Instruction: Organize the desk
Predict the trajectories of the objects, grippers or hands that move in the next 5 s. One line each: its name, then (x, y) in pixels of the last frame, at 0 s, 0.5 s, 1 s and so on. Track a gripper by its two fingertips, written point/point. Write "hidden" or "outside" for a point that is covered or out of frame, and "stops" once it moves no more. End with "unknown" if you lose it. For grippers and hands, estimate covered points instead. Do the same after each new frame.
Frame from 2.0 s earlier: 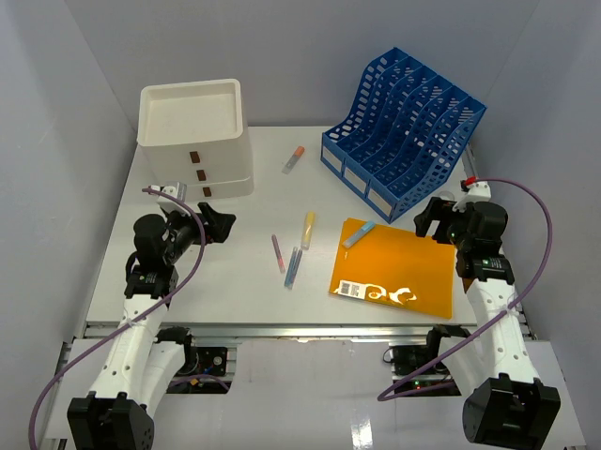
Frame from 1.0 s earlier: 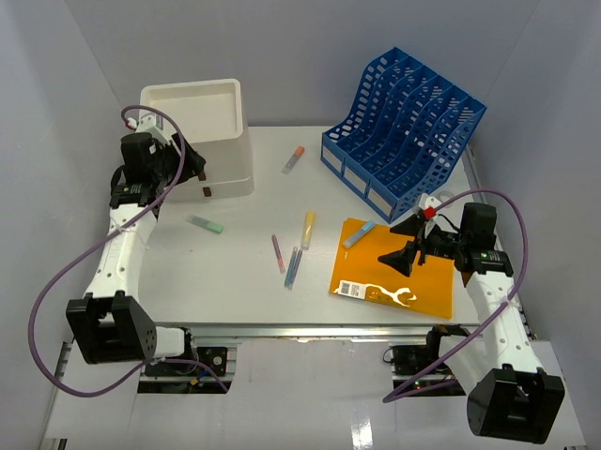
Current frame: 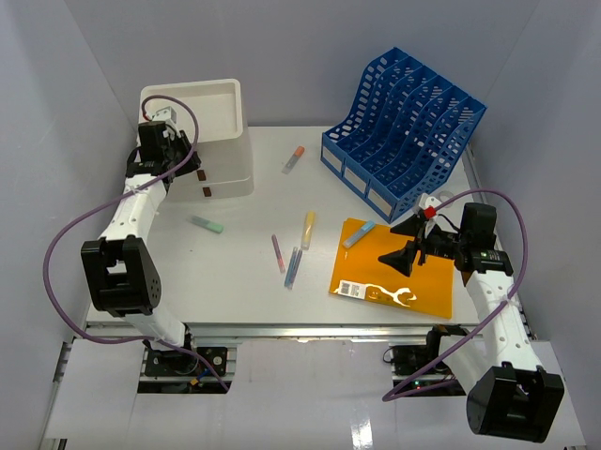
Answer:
white drawer with brown tab: (193, 154) (193, 158) (193, 173) (193, 173) (193, 173) (192, 172) (191, 170) (191, 165) stops
green highlighter: (205, 224) (205, 224) (205, 224) (205, 224) (205, 224) (205, 224) (205, 224) (205, 224) (205, 228) (204, 241) (204, 247)
robot's left gripper: (191, 162)/(199, 160) (194, 163)/(194, 163) (193, 202)/(193, 202) (187, 210)/(209, 198) (202, 257)/(208, 237) (208, 264)/(211, 239) (206, 244)/(208, 220) (208, 238)/(211, 218) (210, 235)/(211, 225) (204, 260)/(208, 243) (203, 254)/(210, 231)

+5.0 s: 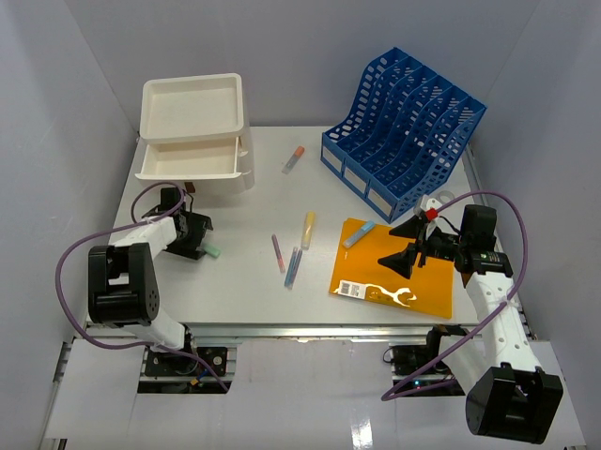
green highlighter: (204, 247) (204, 251) (204, 242) (192, 165) (202, 167) stops
yellow highlighter: (308, 230) (308, 230) (308, 230) (308, 230) (308, 230) (308, 230) (308, 230) (308, 230) (314, 231) (300, 197) (219, 150)
robot's left gripper: (203, 253)/(210, 231) (204, 251)/(207, 245) (207, 253)/(210, 246) (195, 171)/(197, 163) (200, 167)/(204, 142) (201, 170)/(217, 155) (203, 214)/(225, 213) (204, 226)/(225, 224) (207, 238)/(228, 235) (199, 234)/(220, 229) (185, 232)/(208, 225)
robot's right gripper: (378, 259)/(389, 232) (378, 259)/(389, 232) (378, 259)/(388, 232) (378, 259)/(388, 232) (375, 266)/(383, 237) (342, 280)/(325, 252) (318, 245)/(296, 226) (315, 236)/(300, 225) (317, 237)/(311, 232) (298, 205)/(296, 198) (216, 152)/(218, 142)

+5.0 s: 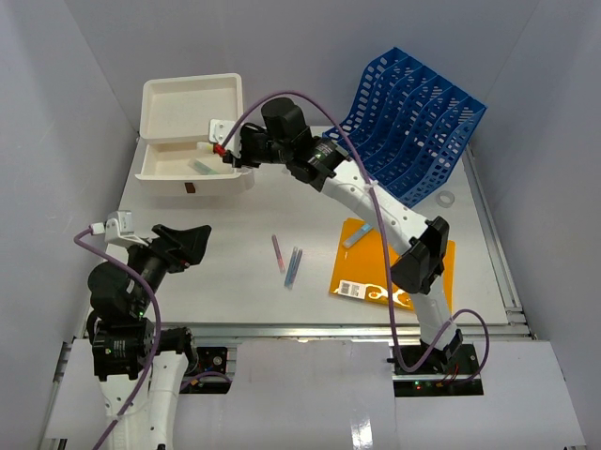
yellow highlighter: (220, 150) (204, 154) (196, 163) stops
orange highlighter: (293, 159) (293, 159) (293, 159) (293, 159) (293, 159) hidden hidden hidden hidden (214, 154) (190, 159)
robot's left gripper: (185, 231)/(208, 225) (191, 236)/(213, 231) (212, 225)/(229, 221) (323, 180)/(347, 186) (310, 159)/(333, 164) (292, 156)/(310, 159) (280, 156)/(299, 160) (286, 162)/(295, 164) (286, 172)/(293, 173) (274, 155)/(281, 154) (183, 170)/(185, 163)
robot's right gripper: (222, 155)/(223, 144) (203, 155)/(209, 141) (241, 125)/(256, 97) (349, 198)/(358, 176) (373, 238)/(385, 215) (376, 239)/(389, 217) stops

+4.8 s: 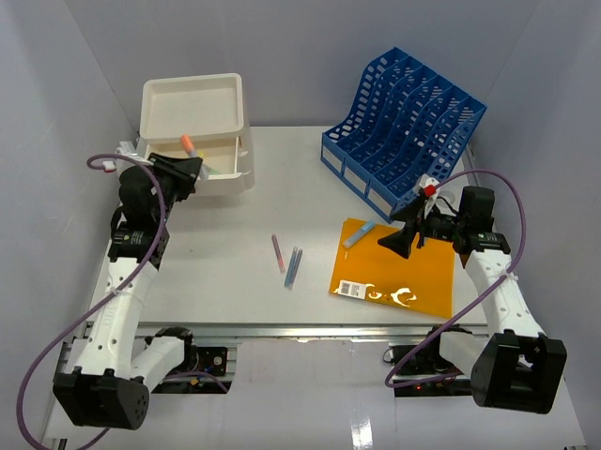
orange highlighter: (194, 157) (182, 163) hidden hidden hidden hidden hidden hidden hidden hidden hidden
blue highlighter: (359, 234) (359, 234) (359, 234) (359, 234) (359, 236) (360, 238) hidden hidden hidden (217, 166) (217, 163)
robot's left gripper: (197, 165)/(200, 159) (184, 171)/(184, 157) (189, 167)/(193, 142) (190, 190)/(213, 191) (189, 220)/(214, 217) (187, 229)/(212, 225) (179, 228)/(205, 223) (172, 229)/(198, 221) (173, 229)/(199, 221) (207, 240)/(210, 237) (203, 211)/(203, 211)
robot's right gripper: (378, 240)/(390, 217) (378, 240)/(390, 217) (377, 260)/(381, 231) (373, 252)/(360, 225) (364, 251)/(351, 231) (359, 244)/(355, 238) (273, 206)/(270, 198) (210, 150)/(212, 140) (195, 157)/(204, 138) (254, 158)/(261, 121) (336, 260)/(335, 238)

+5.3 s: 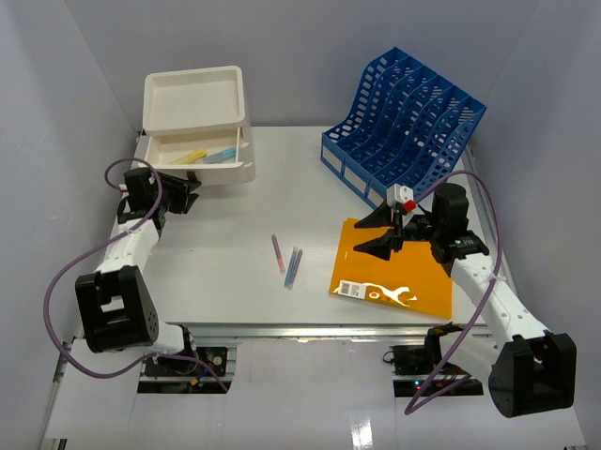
white drawer with brown tab: (193, 157) (193, 135) (196, 144) (198, 154) (200, 143) (205, 152) (206, 150) stops
green highlighter: (208, 161) (210, 133) (212, 143) (213, 156) (213, 145) (218, 151) (219, 150) hidden hidden hidden hidden
yellow highlighter: (188, 158) (190, 134) (189, 138) (188, 145) (190, 137) (191, 145) (191, 142) (193, 138) stops
orange highlighter: hidden hidden hidden (190, 160) (191, 148) (196, 157) (197, 157) hidden hidden hidden hidden
blue highlighter: (218, 157) (221, 131) (222, 136) (224, 144) (225, 135) (229, 140) (230, 135) (229, 131) hidden hidden hidden
robot's left gripper: (196, 193)/(198, 182) (195, 172)/(198, 158) (200, 185)/(202, 176) (200, 190)/(202, 180) (202, 174)/(203, 161) (209, 189)/(210, 175) (208, 162)/(207, 144) (206, 146)/(207, 128) (203, 154)/(208, 138) (203, 166)/(204, 163) (208, 168)/(208, 164)

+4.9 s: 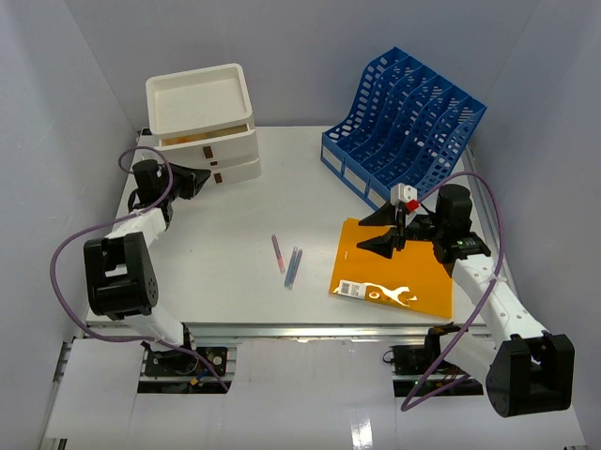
white drawer with brown tab: (210, 159) (210, 159) (210, 159) (210, 159) (210, 159) (210, 159) (210, 159) (210, 162) (209, 168) (209, 174) (209, 174)
robot's left gripper: (208, 173)/(209, 171) (203, 158)/(205, 142) (204, 171)/(209, 156) (204, 183)/(215, 173) (208, 183)/(224, 179) (207, 178)/(226, 174) (207, 164)/(223, 159) (213, 163)/(214, 163) (211, 190)/(212, 190) (204, 203)/(225, 195) (220, 225)/(238, 217)

